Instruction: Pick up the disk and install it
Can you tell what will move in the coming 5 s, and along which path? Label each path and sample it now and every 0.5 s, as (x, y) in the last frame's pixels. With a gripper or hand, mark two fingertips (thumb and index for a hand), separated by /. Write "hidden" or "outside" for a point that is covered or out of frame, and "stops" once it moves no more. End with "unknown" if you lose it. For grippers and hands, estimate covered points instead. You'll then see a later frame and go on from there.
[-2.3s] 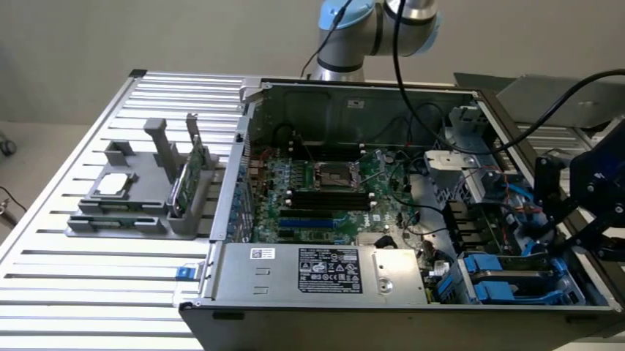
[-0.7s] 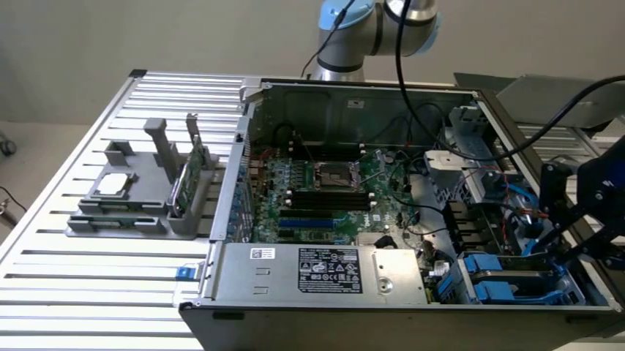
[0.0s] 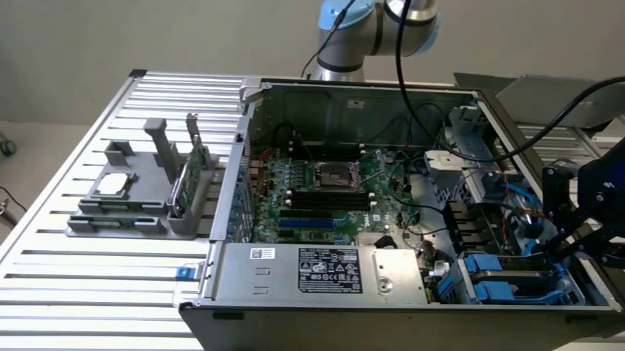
gripper: (553, 257)/(547, 251) (553, 257)/(547, 252) (553, 257)/(547, 252) (553, 257)/(547, 252) (553, 257)/(548, 251) (556, 250)/(550, 244) (540, 248)/(535, 243) (529, 248)/(523, 243) (528, 248)/(522, 243) (529, 251)/(524, 245) (530, 253)/(525, 248)

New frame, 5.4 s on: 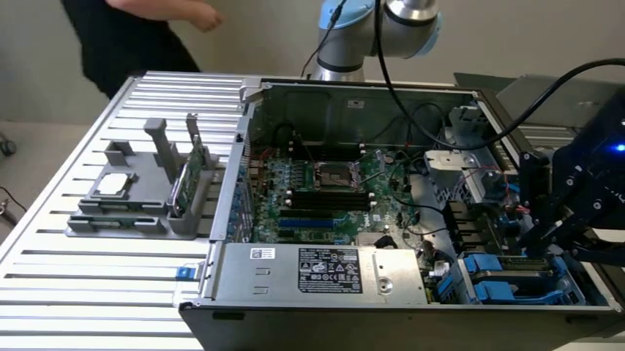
gray laptop: (550, 100) (550, 100) (550, 100) (550, 100) (545, 78) (536, 40) (527, 3) hidden hidden hidden hidden
human hand on the left: (222, 19)/(215, 27) (297, 35)/(286, 45) (373, 51)/(356, 63) (448, 67)/(427, 82) outside outside outside outside outside outside outside
human hand on the right: outside outside outside (578, 96)/(595, 109) (586, 74)/(595, 86) (598, 37)/(595, 46) (610, 1)/(596, 7) outside outside (300, 1)/(292, 5) (211, 1)/(203, 3)

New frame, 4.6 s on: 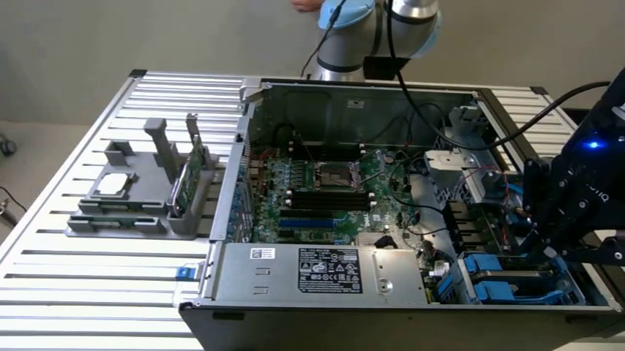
human hand on the right: (300, 1)/(292, 5) (189, 1)/(180, 3) (122, 1)/(113, 2) outside outside outside outside outside outside outside outside

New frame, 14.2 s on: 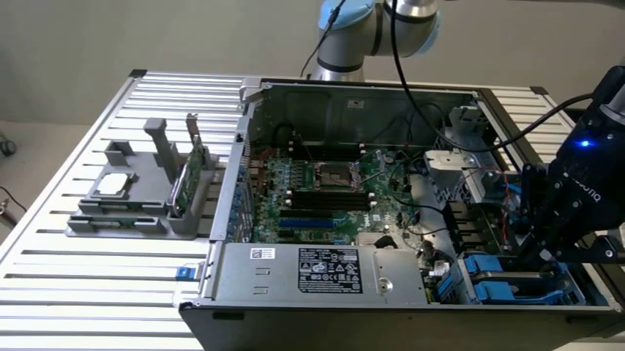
gripper: (528, 265)/(524, 259) (527, 264)/(524, 259) (527, 264)/(524, 258) (532, 263)/(526, 254) (541, 257)/(532, 245) (539, 252)/(536, 249) (539, 250)/(538, 250) (539, 251)/(539, 251) stops

